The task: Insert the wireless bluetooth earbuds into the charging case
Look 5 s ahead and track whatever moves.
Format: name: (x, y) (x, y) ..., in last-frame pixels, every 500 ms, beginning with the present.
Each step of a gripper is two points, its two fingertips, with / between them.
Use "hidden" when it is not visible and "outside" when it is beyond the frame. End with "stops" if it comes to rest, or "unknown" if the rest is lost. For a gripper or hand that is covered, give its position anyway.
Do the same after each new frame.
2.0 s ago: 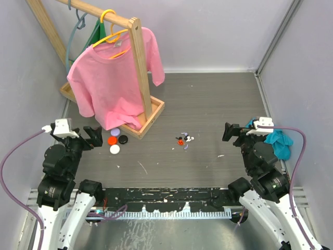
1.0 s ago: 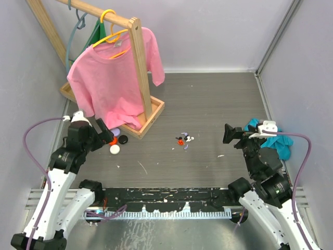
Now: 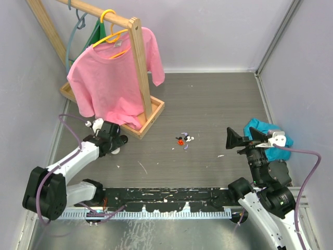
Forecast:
white charging case: (114, 149) (114, 149) (120, 147) (132, 146) (144, 144) (150, 140) (153, 137) (154, 136) (154, 137) (161, 136) (166, 139)
robot's left gripper: (105, 151)/(118, 144) (108, 152)/(118, 146) (115, 148)/(123, 143) (130, 147)/(135, 141) (141, 145)/(146, 139) (148, 141)/(151, 134) (152, 139)/(155, 132) (153, 137)/(155, 130) (151, 140)/(155, 127) (138, 134)/(150, 130) (148, 133)/(162, 144)
robot's right gripper: (228, 126)/(249, 126) (227, 126)/(248, 126) (210, 126)/(228, 124) (188, 133)/(202, 129) (171, 138)/(183, 131) (158, 144)/(169, 137) (153, 140)/(162, 135) (154, 137)/(157, 135) (152, 139)/(155, 136) (162, 138)/(165, 135) (167, 141)/(170, 137)

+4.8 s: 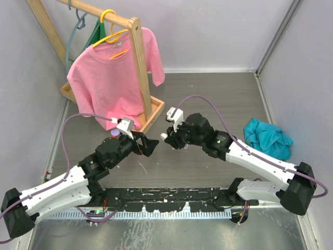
white charging case: (165, 137) (168, 141) (170, 148) (168, 149) (166, 148) (163, 147) (160, 146) (158, 146) stops
robot's left gripper: (143, 133)/(158, 140) (155, 135)/(165, 153) (163, 140)/(166, 154) (168, 145)/(168, 156) (169, 149)/(168, 155) (166, 147)/(166, 151) (160, 146)/(161, 150) (157, 143)/(158, 147) (156, 145)/(157, 149) (156, 145)/(157, 153) (155, 145)/(157, 155)
robot's right gripper: (165, 140)/(168, 136) (169, 144)/(171, 139) (171, 150)/(172, 145) (169, 151)/(170, 147) (169, 152)/(170, 147) (167, 149)/(168, 144) (166, 149)/(167, 139) (161, 149)/(162, 138) (160, 150)/(159, 143) stops

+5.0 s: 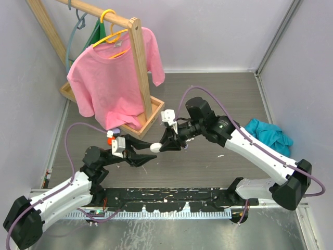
robot's right gripper: (160, 149)/(159, 144) (159, 150)/(158, 145) (158, 150)/(158, 145) (158, 149)/(158, 144) (158, 148)/(158, 143) (158, 147)/(158, 142) (158, 147)/(158, 142) (158, 147)/(158, 142) (158, 148)/(157, 143) (157, 151)/(157, 141) (157, 147)/(159, 135)

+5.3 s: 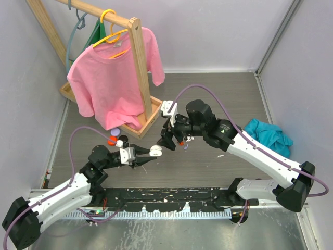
white charging case: (156, 151) (156, 149) (156, 148) (156, 148) (156, 148) (156, 148) (156, 148) (156, 148) (156, 148) (156, 143) (156, 137)
white earbud: (191, 139) (191, 139) (191, 139) (191, 140) (193, 142) (195, 143) (197, 143) (197, 143) (196, 143) hidden hidden
robot's left gripper: (156, 152)/(156, 156) (155, 150)/(156, 154) (155, 150)/(156, 154) (155, 150)/(156, 154) (155, 149)/(156, 153) (155, 149)/(156, 153) (155, 149)/(156, 153) (155, 149)/(156, 153) (155, 149)/(156, 153) (156, 145)/(157, 148) (156, 138)/(158, 142)
robot's right gripper: (158, 142)/(164, 126) (182, 130)/(196, 125) (190, 135)/(202, 135) (191, 136)/(199, 136) (193, 139)/(198, 139) (195, 142)/(200, 141) (193, 140)/(199, 139) (194, 141)/(198, 141) (193, 140)/(197, 140) (181, 126)/(184, 125) (170, 125)/(173, 123)

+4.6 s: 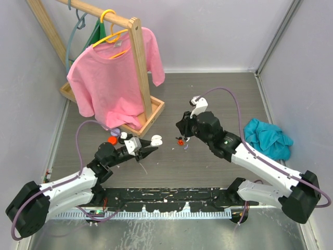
white charging case: (156, 141) (156, 136) (157, 134) (157, 135) (157, 135) (157, 134) (154, 135) (150, 136) (148, 139) (149, 141) (150, 142)
robot's left gripper: (156, 143)/(157, 146) (156, 138)/(158, 141) (157, 136)/(159, 139) (158, 137)/(160, 141) (158, 137)/(160, 141) (158, 137)/(160, 140) (157, 137)/(159, 141) (151, 138)/(153, 142) (148, 140)/(150, 144) (149, 142)/(151, 146) (149, 144)/(151, 147)
robot's right gripper: (177, 124)/(180, 123) (166, 128)/(169, 126) (156, 133)/(159, 131) (154, 133)/(157, 131) (154, 134)/(157, 131) (154, 135)/(157, 132) (155, 137)/(164, 129) (167, 126)/(178, 121) (187, 129)/(196, 128) (188, 136)/(193, 135) (187, 137)/(191, 137)

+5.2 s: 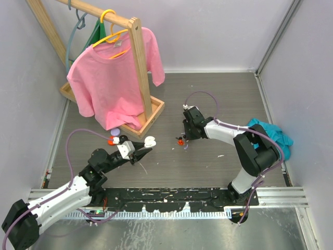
white earbud: (187, 140) (194, 144) (195, 145) (195, 144) (194, 142) hidden hidden hidden (157, 139) stops
robot's left gripper: (149, 144)/(151, 147) (150, 144)/(152, 148) (150, 145)/(152, 148) (150, 146)/(152, 149) (151, 146)/(153, 149) (152, 143)/(154, 147) (154, 143)/(156, 146) stops
robot's right gripper: (188, 138)/(191, 137) (193, 143)/(197, 142) (194, 143)/(199, 142) (195, 143)/(198, 142) (193, 137)/(196, 136) (178, 133)/(181, 131) (166, 136)/(169, 133) (158, 139)/(160, 136) (156, 140)/(158, 136) (156, 142)/(159, 138) (155, 146)/(160, 138)

